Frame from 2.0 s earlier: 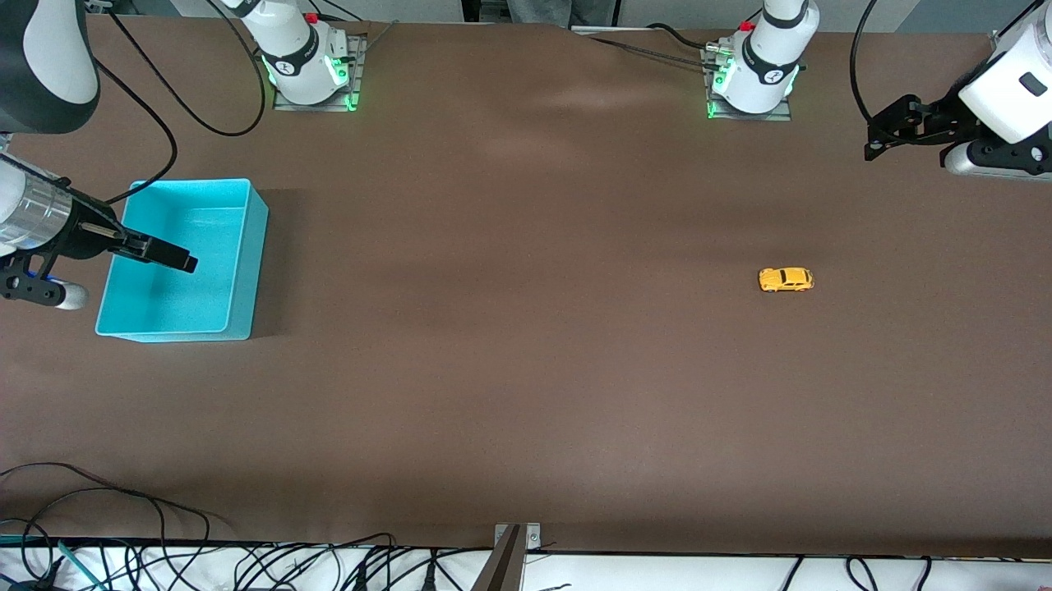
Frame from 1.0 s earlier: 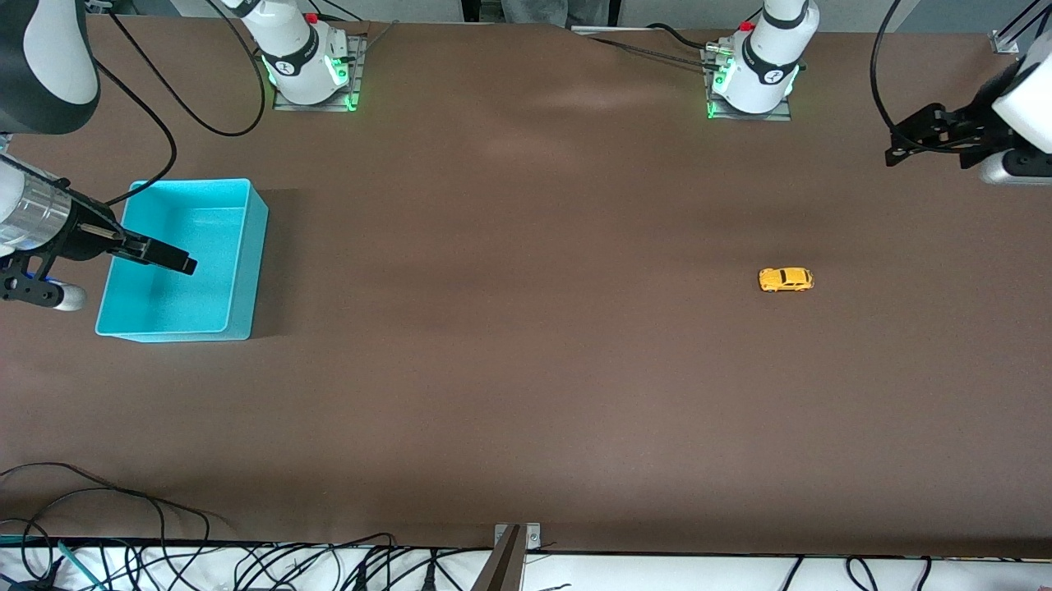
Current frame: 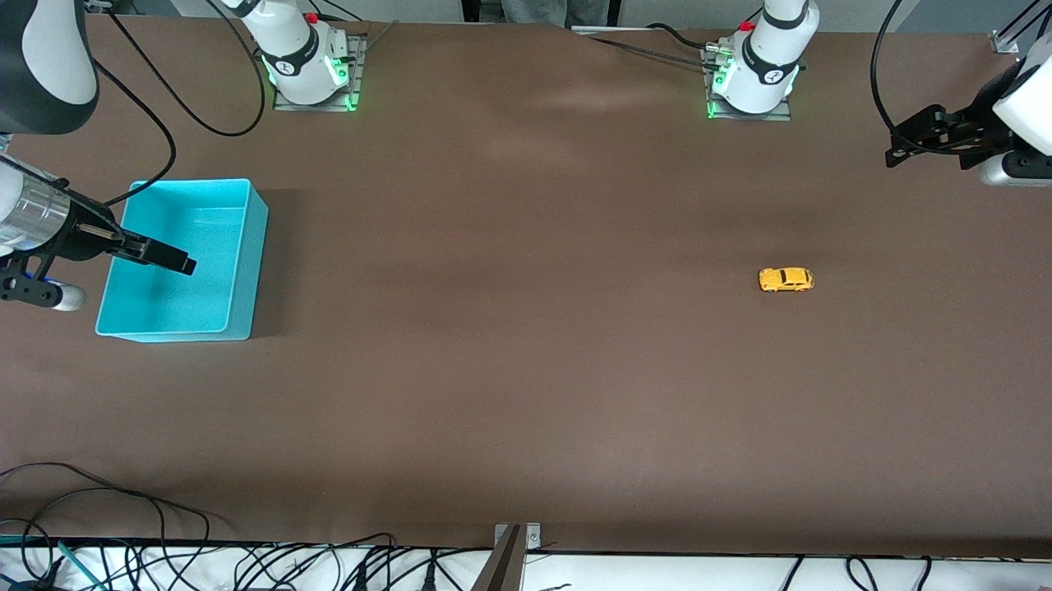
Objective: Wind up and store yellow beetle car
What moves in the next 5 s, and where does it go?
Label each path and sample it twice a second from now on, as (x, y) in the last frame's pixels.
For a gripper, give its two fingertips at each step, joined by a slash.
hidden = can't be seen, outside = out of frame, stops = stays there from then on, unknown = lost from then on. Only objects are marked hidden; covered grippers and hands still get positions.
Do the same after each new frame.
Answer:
robot's left gripper: (891, 159)/(959, 161) (891, 159)/(959, 161) (891, 159)/(959, 161) (891, 159)/(959, 161) (891, 159)/(959, 161) (891, 159)/(959, 161) (891, 159)/(959, 161) (891, 159)/(959, 161) (883, 169)/(948, 171) (868, 215)/(929, 215) (852, 236)/(907, 233)

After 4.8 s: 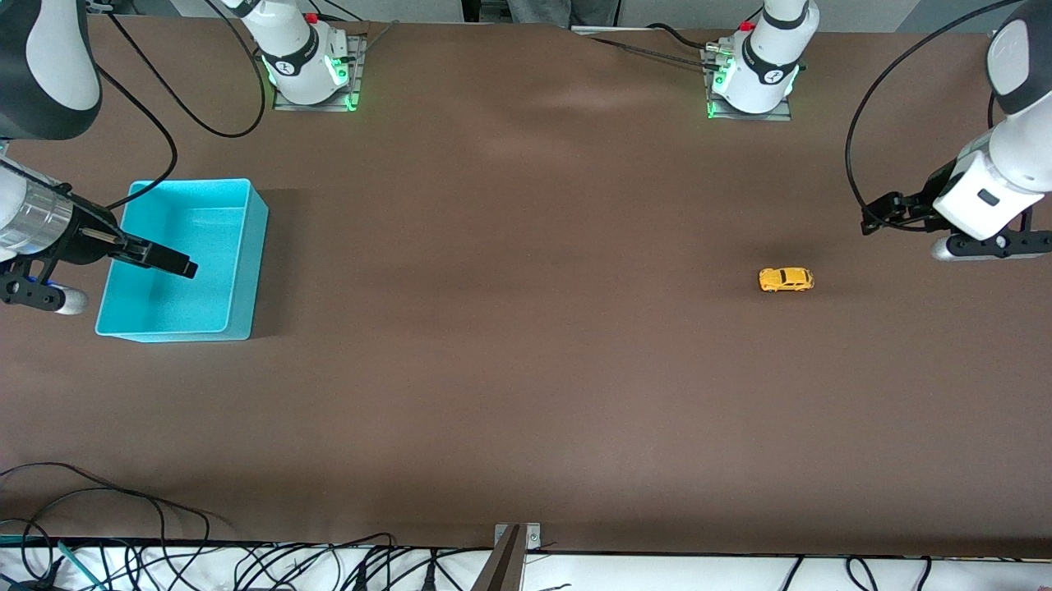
robot's left gripper: (866, 226)/(924, 224) (839, 249)/(891, 246) (819, 257)/(868, 258) (804, 246)/(847, 265) (807, 246)/(834, 282) (803, 255)/(813, 294) (797, 261)/(803, 297) (792, 273)/(794, 291) (787, 278)/(787, 296) (788, 277)/(789, 294) (814, 277)/(816, 295)

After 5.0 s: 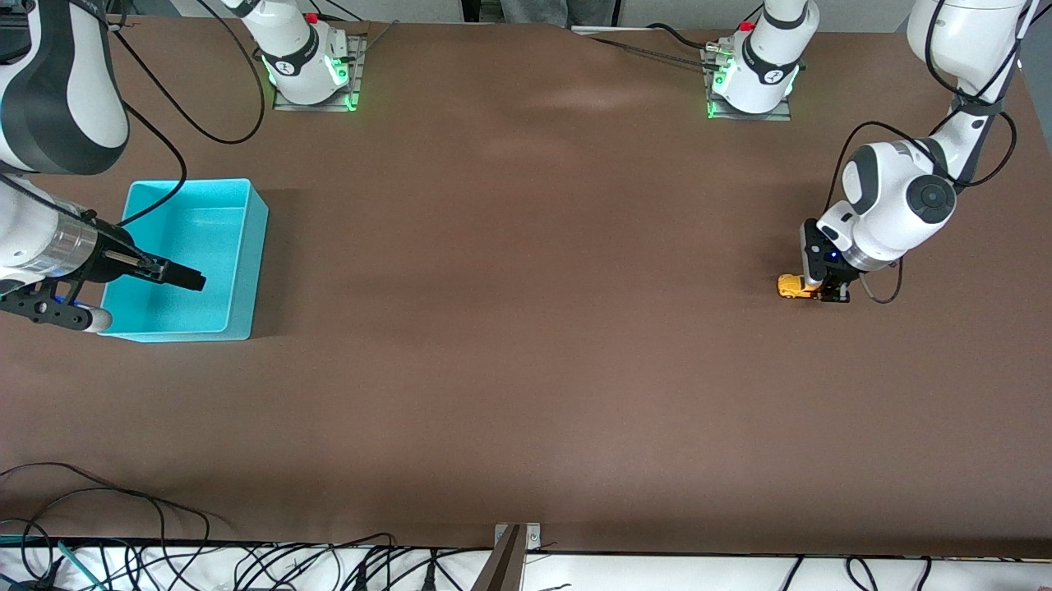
yellow toy beetle car: (804, 287) (828, 286) (834, 287) (835, 287) (834, 286) (735, 281) (624, 276) (476, 274) (389, 274) (363, 274) (363, 274)
robot's left gripper: (813, 277)/(815, 295) (838, 277)/(839, 295) (846, 277)/(848, 295) (846, 277)/(848, 295) (842, 271)/(845, 299) (844, 268)/(849, 306) (852, 272)/(859, 312) (882, 267)/(894, 308) (919, 238)/(936, 282) (961, 196)/(988, 244) (964, 146)/(1020, 189)
robot's right gripper: (149, 269)/(200, 283) (150, 269)/(201, 283) (150, 271)/(201, 284) (150, 271)/(201, 285) (150, 271)/(201, 285) (150, 272)/(201, 285) (150, 272)/(201, 286) (150, 275)/(203, 283) (163, 298)/(213, 273) (217, 316)/(241, 268) (300, 327)/(305, 279)

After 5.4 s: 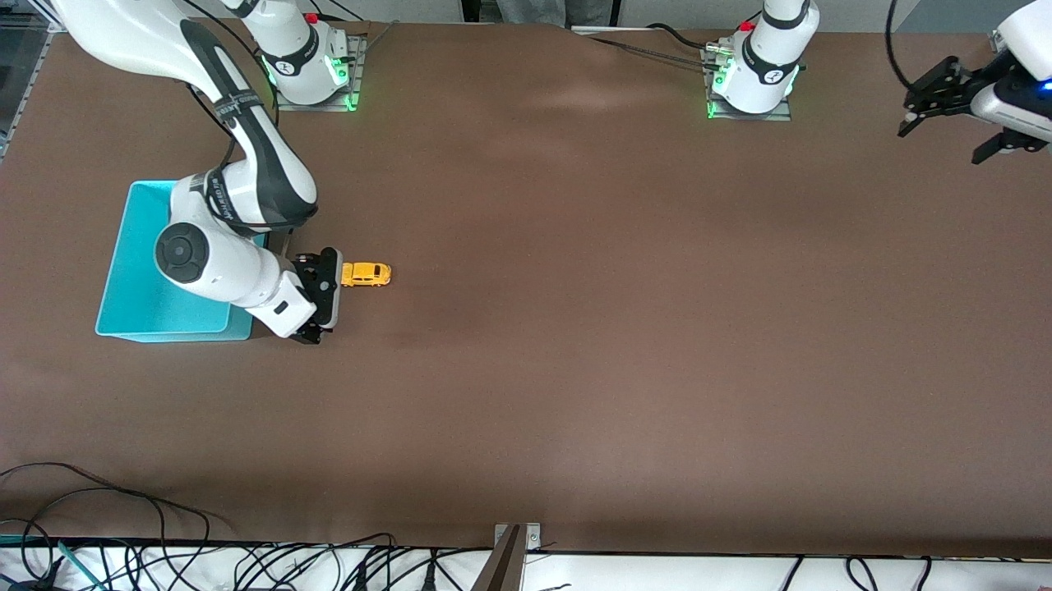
yellow toy beetle car: (363, 274) (363, 274) (363, 274) (363, 274) (364, 273) (360, 273) (321, 264) (252, 251) (180, 246) (191, 251) (197, 254)
robot's left gripper: (902, 133)/(969, 156) (884, 151)/(952, 160) (877, 156)/(944, 164) (875, 157)/(942, 163) (875, 157)/(942, 163) (874, 157)/(941, 164) (872, 157)/(939, 163) (872, 156)/(939, 163) (871, 156)/(938, 163) (864, 155)/(931, 163) (857, 154)/(925, 163)
robot's right gripper: (328, 327)/(332, 281) (363, 305)/(369, 263) (371, 293)/(376, 252) (362, 288)/(366, 248) (361, 285)/(364, 246) (361, 278)/(361, 259) (317, 272)/(319, 252) (218, 253)/(225, 232) (144, 250)/(156, 230) (178, 256)/(190, 239) (187, 261)/(199, 245)

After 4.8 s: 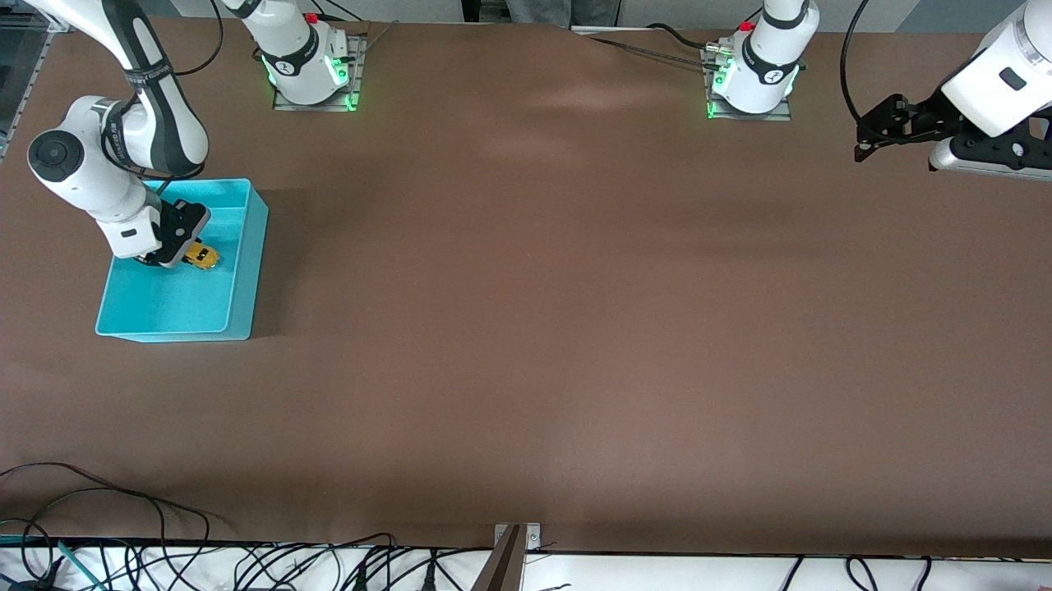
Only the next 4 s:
robot's right gripper: (185, 259)/(196, 242) (188, 262)/(200, 245) (189, 265)/(203, 245) (165, 278)/(195, 245) (128, 284)/(168, 252) (105, 275)/(159, 266) (80, 262)/(138, 261) (73, 246)/(134, 246) (49, 210)/(115, 212)

